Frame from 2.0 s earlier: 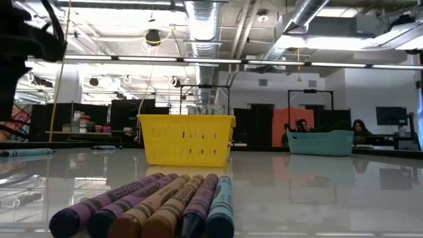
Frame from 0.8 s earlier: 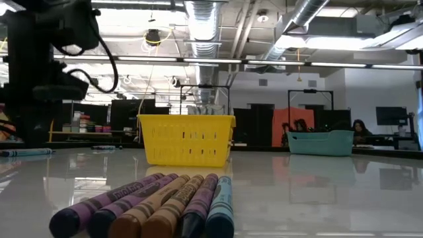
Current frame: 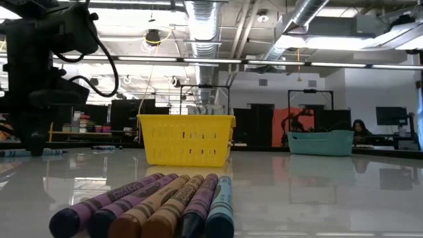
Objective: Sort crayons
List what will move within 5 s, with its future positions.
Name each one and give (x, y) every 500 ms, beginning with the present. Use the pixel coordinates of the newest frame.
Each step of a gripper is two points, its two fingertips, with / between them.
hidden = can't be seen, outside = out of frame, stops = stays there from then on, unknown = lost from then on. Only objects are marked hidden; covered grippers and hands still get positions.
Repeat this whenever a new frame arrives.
left gripper: (36, 156)/(40, 153) outside outside outside outside outside outside outside outside (122, 121)/(127, 122) (122, 131)/(128, 131)
right gripper: outside outside outside outside outside outside outside outside outside (275, 40)/(296, 35) (281, 53)/(303, 49)

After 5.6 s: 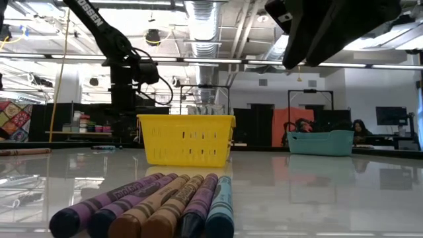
light blue crayon: (108, 147) (110, 147) (117, 147) (119, 147) (119, 147) (119, 147) (119, 147) (123, 148) (130, 139) (122, 102) (102, 65)
left gripper: (122, 141)/(130, 141) (121, 149)/(130, 148) (124, 149)/(131, 148) (126, 142)/(136, 141) (124, 142)/(133, 142) (120, 145)/(129, 145) (120, 147)/(128, 146) (124, 150)/(126, 149) (131, 141)/(133, 140) (118, 104)/(122, 103) (98, 66)/(102, 65)
right gripper: (288, 69)/(312, 65) (288, 68)/(313, 65) (289, 69)/(314, 67) (289, 68)/(314, 66) (295, 67)/(323, 64) (297, 65)/(327, 62) (297, 65)/(326, 62) (297, 67)/(326, 63) (301, 65)/(330, 61) (304, 65)/(335, 60) (300, 64)/(330, 61)

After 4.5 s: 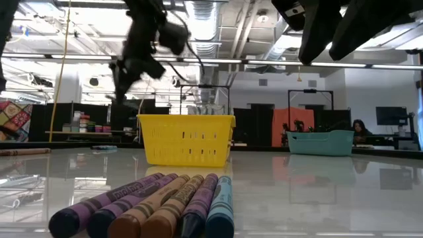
light blue crayon: (122, 102) (102, 65) hidden hidden hidden hidden hidden hidden hidden hidden hidden
left gripper: (118, 104)/(122, 103) (98, 66)/(102, 65) outside outside outside outside outside (79, 63)/(83, 63) (159, 101)/(162, 101) (147, 124)/(153, 124) (110, 140)/(124, 141)
right gripper: (304, 65)/(335, 60) (300, 64)/(330, 61) (288, 62)/(314, 58) (272, 60)/(293, 54) (267, 62)/(287, 56) (268, 61)/(288, 55) (268, 61)/(288, 55) (264, 58)/(284, 52) (275, 51)/(300, 42) (288, 50)/(316, 40) (311, 55)/(346, 42)

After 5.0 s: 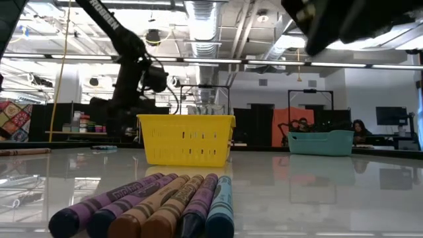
light blue crayon: (104, 147) (104, 147) (104, 147) (104, 147) (103, 147) (114, 148) (107, 148) (113, 148) (122, 148) (130, 148) (137, 149)
purple crayon: (102, 147) (102, 147) (102, 147) (102, 147) (91, 147) (79, 147) stops
left gripper: (110, 140)/(124, 141) (112, 144)/(125, 144) (112, 144)/(125, 144) (112, 144)/(125, 144) (111, 147)/(121, 147) (117, 150)/(121, 149) (123, 129)/(126, 129) (79, 73)/(83, 72) outside outside outside
right gripper: (311, 55)/(346, 42) (307, 87)/(338, 81) (307, 87)/(338, 81) (307, 87)/(338, 81) (317, 83)/(352, 76) (318, 84)/(354, 77) (316, 85)/(351, 78) (315, 85)/(351, 79) (312, 86)/(346, 80) (308, 86)/(339, 81) (305, 88)/(335, 82)

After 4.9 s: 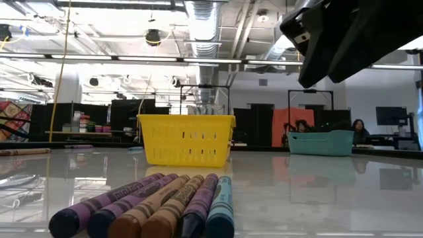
light blue crayon: (136, 149) (140, 149) (138, 149) (139, 149) (140, 149) (141, 149) (142, 149) (142, 149) (143, 149) (136, 132) (111, 93)
left gripper: outside outside outside (105, 71)/(110, 70) (145, 116)/(151, 116) (142, 134)/(151, 134) (139, 146)/(149, 146) (139, 149)/(148, 148) (143, 151)/(146, 149) (136, 134)/(139, 132) (112, 96)/(116, 95)
right gripper: (305, 88)/(335, 82) (305, 89)/(335, 83) (304, 88)/(334, 83) (300, 84)/(330, 79) (294, 80)/(325, 74) stops

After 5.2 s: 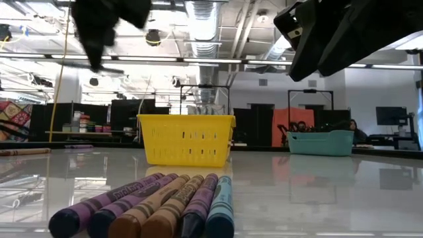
right gripper: (295, 81)/(325, 76) (289, 83)/(316, 78) (278, 88)/(299, 82) (275, 88)/(296, 82) (273, 88)/(293, 82) (271, 89)/(290, 82) (264, 117)/(299, 119) (256, 145)/(309, 156) (249, 173)/(319, 194) (224, 169)/(282, 188) (208, 167)/(259, 184)

